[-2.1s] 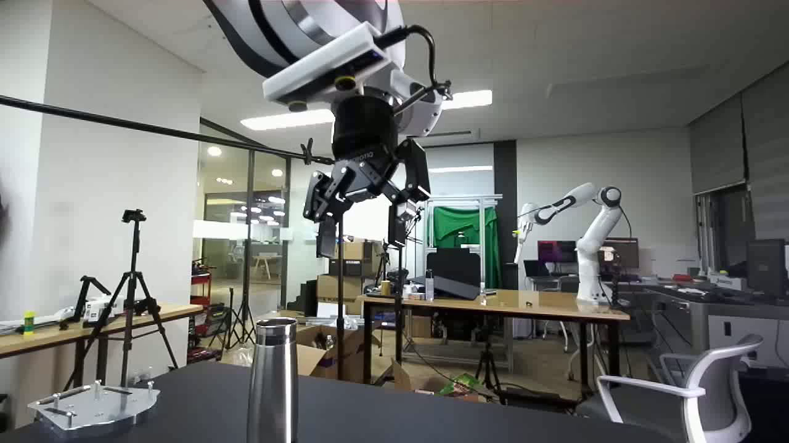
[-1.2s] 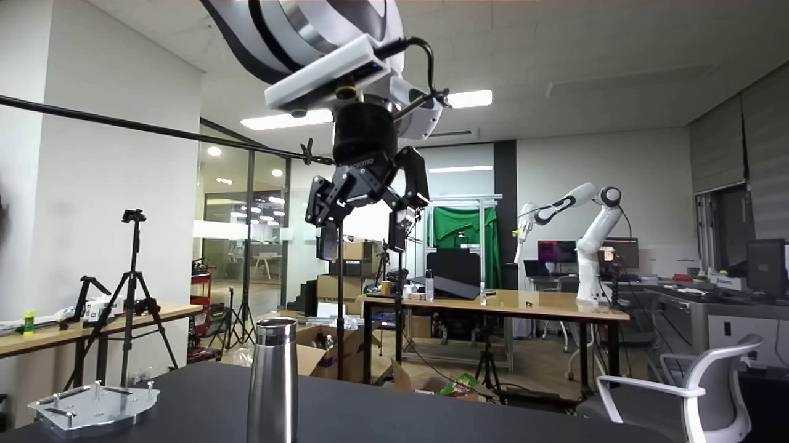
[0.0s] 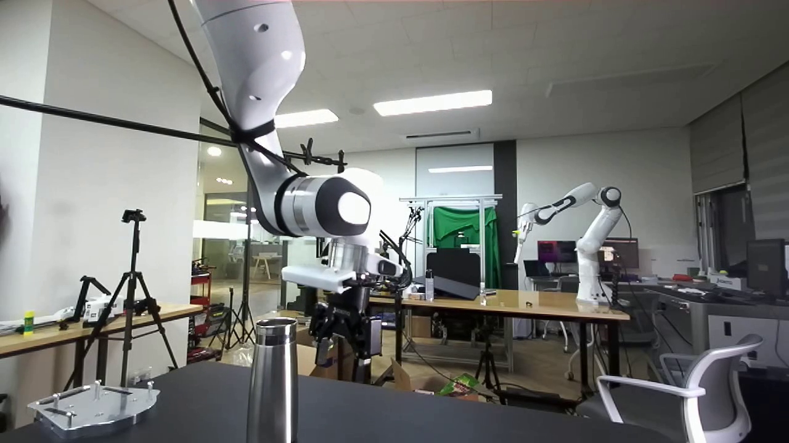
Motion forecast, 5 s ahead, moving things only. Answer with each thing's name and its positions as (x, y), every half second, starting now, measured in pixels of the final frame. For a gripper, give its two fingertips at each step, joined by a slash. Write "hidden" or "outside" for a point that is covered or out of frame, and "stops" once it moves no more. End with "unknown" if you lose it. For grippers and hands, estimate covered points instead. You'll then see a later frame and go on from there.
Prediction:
bottle brush with blue sponge head: hidden hidden hidden hidden hidden hidden hidden (292, 389) (307, 379) (313, 354) (301, 301)
gripper: (357, 380)/(322, 365) (362, 382)/(328, 368) (351, 418)/(318, 399) outside/(310, 440) outside outside (362, 379)/(354, 376) (364, 327)/(355, 325) (363, 329)/(355, 327) (368, 277)/(360, 277) (341, 217)/(333, 220)

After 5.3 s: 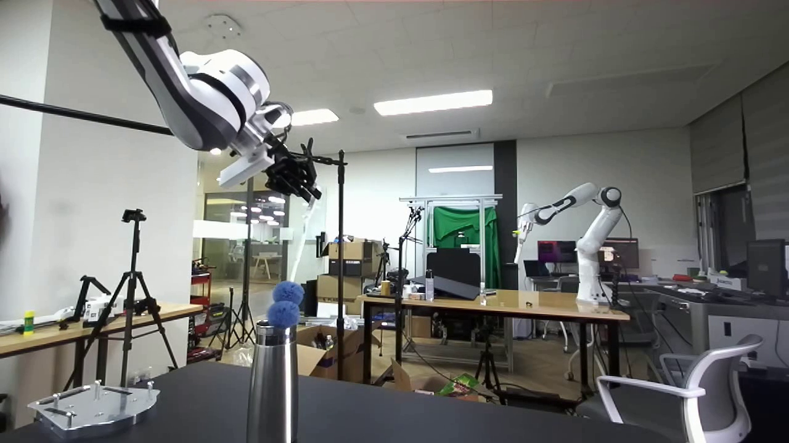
bottle brush with blue sponge head: (293, 266) (289, 248) (292, 246) (296, 251) (297, 253) (294, 255) (289, 259) (284, 268) (284, 276) (285, 280) (286, 283)
gripper: (318, 196)/(311, 199) (303, 176)/(296, 180) (305, 177)/(298, 180) (310, 184)/(303, 187) (310, 183)/(303, 186) (306, 186)/(298, 189) (301, 190)/(293, 193) (296, 200)/(288, 203) (298, 206)/(290, 208) (303, 210)/(295, 212) (304, 212)/(297, 214)

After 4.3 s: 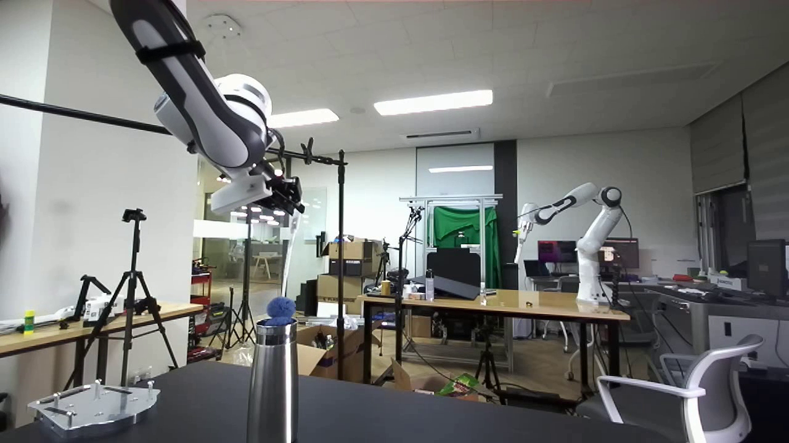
bottle brush with blue sponge head: (285, 279) (285, 282) (286, 284) (285, 284) (283, 285) (281, 292) (280, 305) (279, 340) (276, 347) stops
gripper: (301, 210)/(293, 212) (304, 210)/(297, 213) (304, 214)/(296, 217) (303, 215)/(296, 217) (295, 214)/(288, 217) (293, 218)/(286, 221) (297, 226)/(289, 228) (303, 223)/(285, 229) (308, 211)/(278, 220) (297, 237)/(262, 243) (294, 228)/(260, 234)

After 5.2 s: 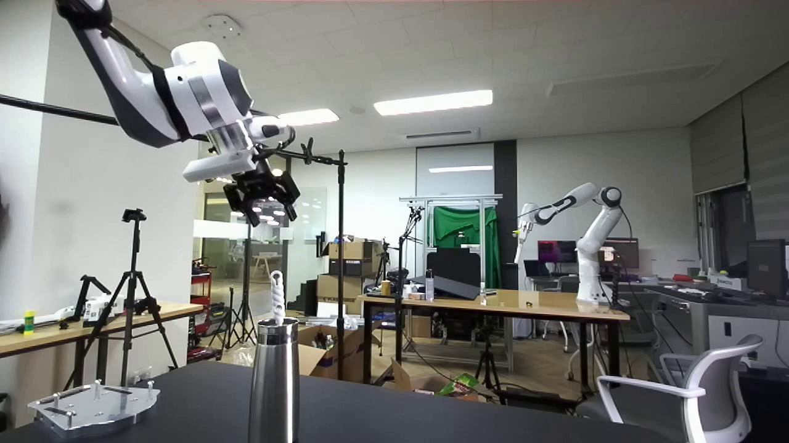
gripper: (293, 218)/(258, 224) (282, 217)/(247, 216) (287, 219)/(252, 217) (290, 214)/(253, 213) (288, 219)/(250, 218) (289, 244)/(249, 244) (291, 254)/(250, 255) (299, 268)/(262, 270) (302, 273)/(273, 280) (303, 273)/(274, 280) (300, 285)/(275, 289)

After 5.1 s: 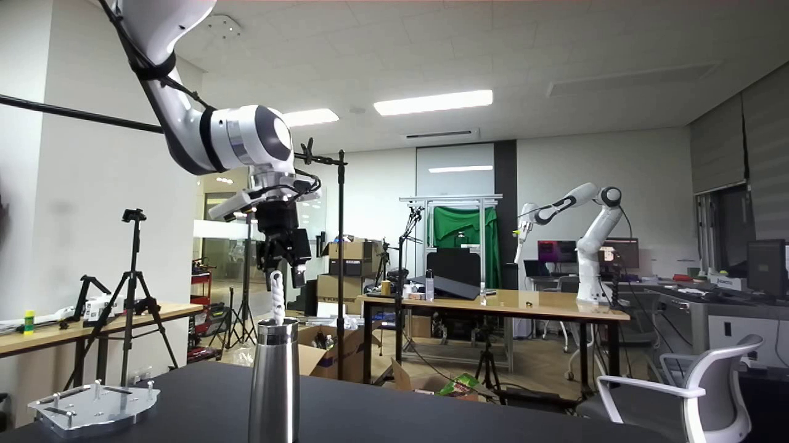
bottle brush with blue sponge head: (276, 347) (276, 347) (276, 347) (276, 347) (277, 347) (282, 346) (293, 340) (299, 324) (301, 302) (309, 291) (321, 301)
stainless steel jug: (275, 389) (275, 389) (275, 389) (275, 389) (276, 389) (286, 389) (307, 393) (312, 396) (312, 396) (314, 396) (319, 394)
gripper: (299, 287)/(275, 290) (295, 297)/(274, 294) (295, 302)/(276, 296) (291, 305)/(274, 297) (287, 309)/(277, 304) (281, 308)/(278, 307) (277, 295)/(273, 295) (283, 279)/(279, 280) (300, 246)/(295, 248) (306, 213)/(301, 216) (329, 228)/(323, 229)

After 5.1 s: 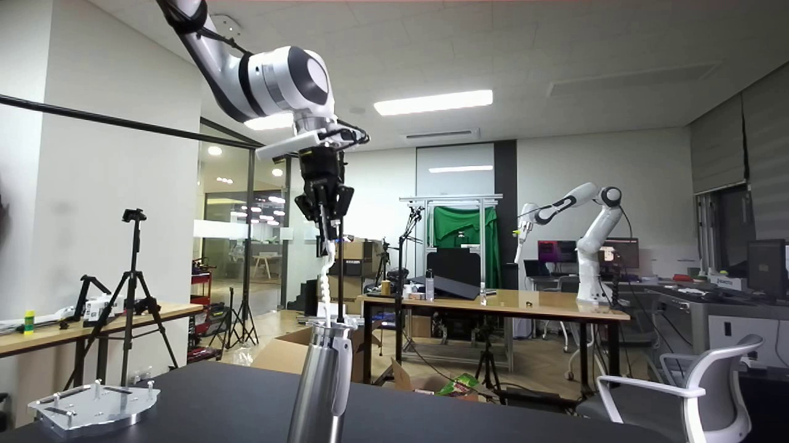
bottle brush with blue sponge head: (324, 304) (316, 338) (308, 341) (306, 307) (308, 316) (309, 328) (308, 304) (307, 289) (306, 290) (305, 290) (306, 313)
gripper: (333, 240)/(327, 240) (327, 284)/(320, 284) (317, 294)/(310, 294) (311, 238)/(303, 240) (314, 256)/(306, 257) (322, 286)/(314, 287) (312, 230)/(305, 232) (314, 246)/(307, 247) (318, 289)/(310, 290) (308, 230)/(301, 232) (312, 262)/(305, 263)

